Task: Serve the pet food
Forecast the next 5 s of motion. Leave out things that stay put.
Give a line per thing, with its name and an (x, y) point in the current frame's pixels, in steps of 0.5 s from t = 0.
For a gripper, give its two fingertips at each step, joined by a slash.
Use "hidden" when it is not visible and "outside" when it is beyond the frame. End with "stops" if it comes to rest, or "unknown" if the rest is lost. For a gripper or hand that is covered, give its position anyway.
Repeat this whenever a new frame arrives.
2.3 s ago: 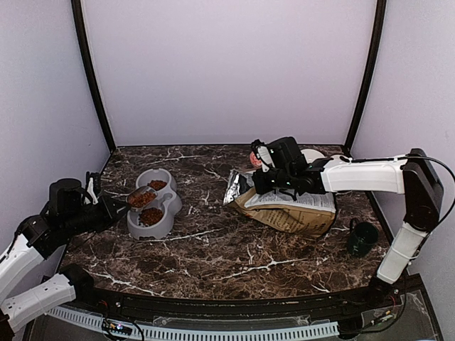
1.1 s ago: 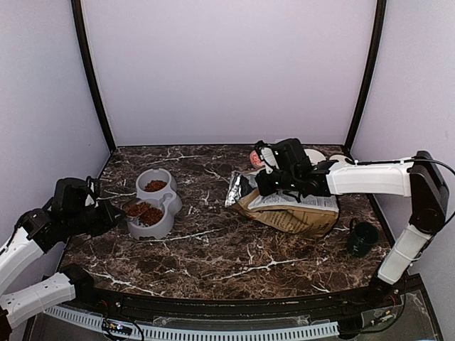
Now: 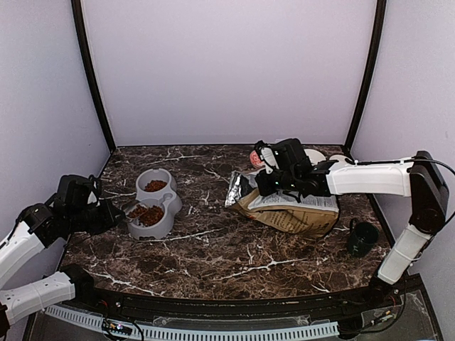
metal scoop: (132, 210) (130, 210) (130, 212) (141, 203) (152, 195) (168, 188) (205, 193) (212, 199) (217, 203) (218, 206) (218, 208)
robot's left gripper: (122, 215)/(123, 214) (120, 215)/(122, 214) (119, 215)/(121, 214) (118, 211)/(120, 210) (121, 207)/(124, 206) (155, 189)/(157, 189) (194, 193)/(195, 193) (204, 201)/(206, 200) (203, 210)/(206, 208) (199, 221)/(207, 217) (199, 225)/(212, 220)

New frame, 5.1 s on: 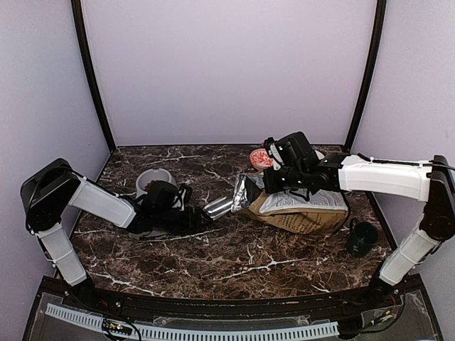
metal scoop: (218, 208) (213, 208) (208, 207) stops
brown dog food bag: (294, 203) (294, 203) (295, 203) (297, 203) (293, 201) (279, 199) (272, 201) (277, 205) stops
robot's left gripper: (199, 226)/(212, 222) (191, 230)/(213, 230) (189, 234)/(213, 239) (184, 221)/(209, 228) (179, 187)/(205, 198) (185, 165)/(208, 175) (186, 126)/(204, 144) (226, 142)/(226, 166) (242, 148)/(238, 162) (247, 149)/(243, 158) (250, 154)/(248, 158)
robot's right gripper: (264, 179)/(264, 179) (264, 179)/(264, 179) (265, 178)/(265, 178) (266, 177)/(266, 177) (262, 174)/(262, 174) (257, 156)/(257, 156) (274, 147)/(274, 147) (280, 149)/(280, 149) stops

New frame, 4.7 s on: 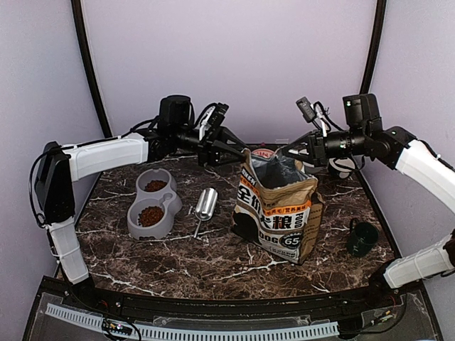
brown dog food bag: (277, 205) (277, 205) (280, 203) (264, 199) (259, 198) (259, 198) (259, 196) (257, 195) (255, 192) stops
robot's left gripper: (248, 150)/(244, 159) (250, 155)/(249, 156) (247, 146)/(247, 146) (224, 144)/(224, 144) (218, 144)/(218, 144) (217, 144)/(217, 144) (217, 144)/(217, 144) (217, 143)/(217, 143) (212, 144)/(212, 145) stops
robot's right gripper: (282, 152)/(282, 152) (282, 152)/(282, 152) (288, 143)/(294, 137) (300, 158)/(304, 145) (297, 176)/(299, 164) (295, 169)/(296, 164) (296, 168)/(297, 168) (304, 156)/(304, 156) (297, 153)/(302, 149) (275, 140)/(287, 123) (233, 151)/(242, 130)

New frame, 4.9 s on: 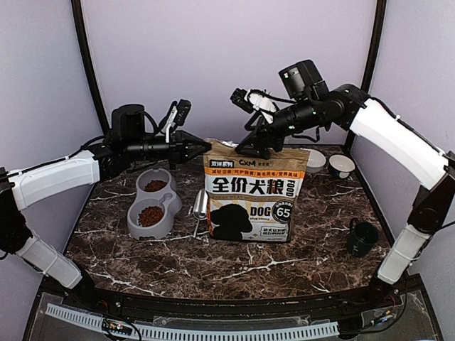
robot's left gripper: (209, 145)/(209, 145) (209, 145)/(209, 145) (209, 145)/(209, 146) (207, 141)/(209, 147) (208, 140)/(210, 154) (211, 149)/(211, 157) (214, 153)/(214, 157) stops
robot's right gripper: (236, 151)/(245, 130) (218, 152)/(223, 139) (216, 153)/(217, 150) (217, 153)/(217, 153) (219, 154)/(219, 154) (219, 158)/(219, 158) (219, 160)/(219, 160) (228, 168)/(229, 158) (231, 166)/(232, 158) (232, 161)/(232, 161) (242, 163)/(243, 158)

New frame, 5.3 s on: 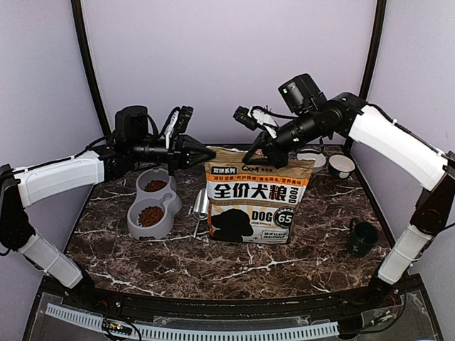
robot's right gripper: (245, 161)/(245, 161) (253, 164)/(256, 157) (258, 164)/(260, 159) (269, 165)/(271, 159) (272, 164)/(274, 161) (281, 167)/(285, 160) (287, 165)/(287, 165) (287, 166)/(289, 162) (298, 164)/(298, 164) (297, 166)/(302, 159) (268, 153)/(276, 138)

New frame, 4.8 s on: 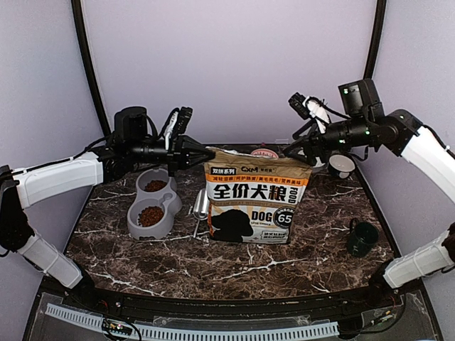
brown dog food bag: (255, 197) (256, 197) (255, 196) (255, 197) (257, 197) (257, 196) (257, 195) (260, 191) (273, 182) (274, 176) (261, 164)
robot's left gripper: (214, 154)/(214, 155) (214, 154)/(214, 155) (214, 154)/(214, 154) (214, 153)/(214, 154) (214, 153)/(214, 153) (214, 153)/(214, 153) (214, 153)/(214, 154) (206, 134)/(212, 160) (152, 112)/(179, 128) (116, 108)/(148, 109) (115, 108)/(147, 108)
robot's right gripper: (283, 153)/(292, 139) (241, 162)/(247, 146) (226, 163)/(229, 154) (227, 162)/(228, 159) (242, 162)/(242, 162) (255, 160)/(257, 156) (259, 159)/(259, 159) (264, 151)/(264, 151) (280, 143)/(280, 143) (280, 137)/(280, 137) (265, 125)/(265, 125)

